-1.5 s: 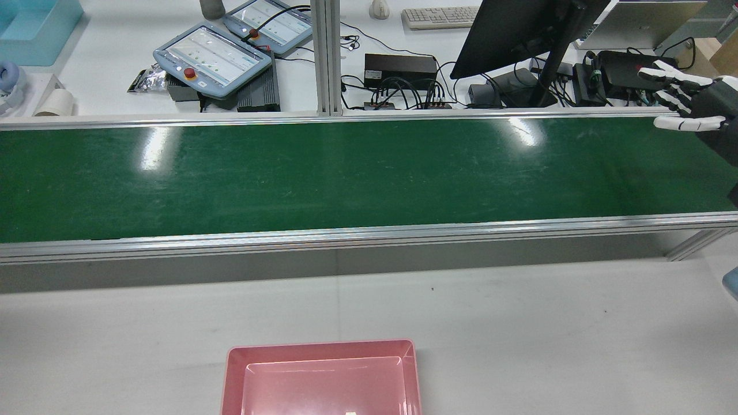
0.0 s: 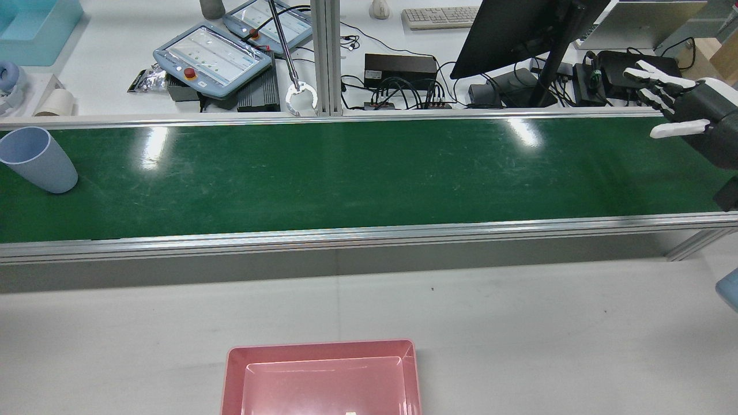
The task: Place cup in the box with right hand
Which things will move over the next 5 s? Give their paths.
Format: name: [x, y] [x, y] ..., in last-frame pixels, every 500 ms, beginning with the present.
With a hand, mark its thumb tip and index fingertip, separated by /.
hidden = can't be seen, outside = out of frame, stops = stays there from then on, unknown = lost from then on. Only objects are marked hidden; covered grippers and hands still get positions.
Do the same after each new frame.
blue plastic cup: [38, 159] [108, 157] [174, 155] [239, 153] [299, 151] [359, 149] [421, 147] [481, 146] [537, 145] [589, 144] [626, 146]
right robot hand: [652, 134]/[625, 70] [645, 139]/[619, 86] [645, 142]/[615, 92] [640, 139]/[615, 93] [640, 139]/[614, 93] [640, 142]/[613, 95] [631, 142]/[610, 98] [624, 147]/[604, 104] [627, 161]/[596, 115] [618, 165]/[602, 119] [612, 161]/[591, 136]

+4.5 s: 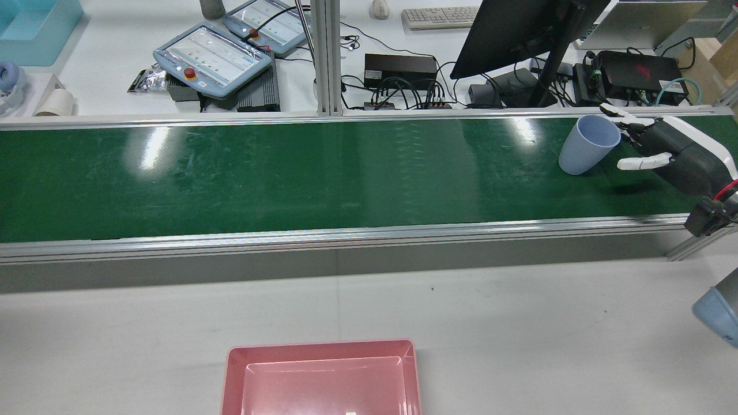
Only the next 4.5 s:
blue plastic cup: [589, 144] [626, 146] [651, 123] [625, 109] [532, 175] [464, 271] [396, 368] [374, 394] [376, 387] [377, 379]
right robot hand: [618, 165]/[602, 119] [612, 161]/[591, 136] [631, 136]/[611, 114] [608, 125]/[577, 100] [521, 200]/[477, 163] [473, 292]/[403, 240] [424, 385]/[329, 316] [471, 337]/[393, 270] [564, 222]/[524, 164] [657, 107]/[655, 59]

